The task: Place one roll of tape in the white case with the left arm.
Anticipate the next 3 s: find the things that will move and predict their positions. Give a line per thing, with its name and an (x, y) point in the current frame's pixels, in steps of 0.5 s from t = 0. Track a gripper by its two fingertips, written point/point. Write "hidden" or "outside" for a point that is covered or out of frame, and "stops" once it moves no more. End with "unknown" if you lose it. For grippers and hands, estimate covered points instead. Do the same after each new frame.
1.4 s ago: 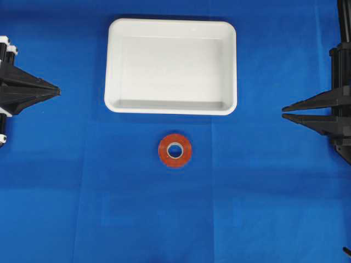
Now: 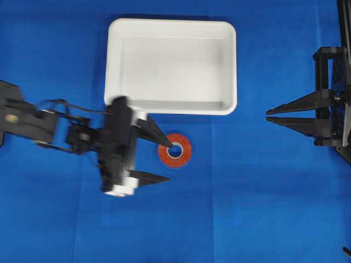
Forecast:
orange tape roll: (175, 150) (175, 150) (175, 150) (174, 143) (169, 104) (167, 85) (168, 88)
robot's left gripper: (172, 142)/(167, 183) (181, 148)/(179, 184) (176, 149)/(176, 174) (178, 156)/(177, 169) (172, 97)/(173, 109) (170, 86)/(171, 100) (168, 73)/(170, 101)
robot's right gripper: (273, 104)/(273, 102) (269, 105)/(269, 104) (268, 106)/(268, 104) (268, 106)/(268, 104) (268, 106)/(268, 104) stops

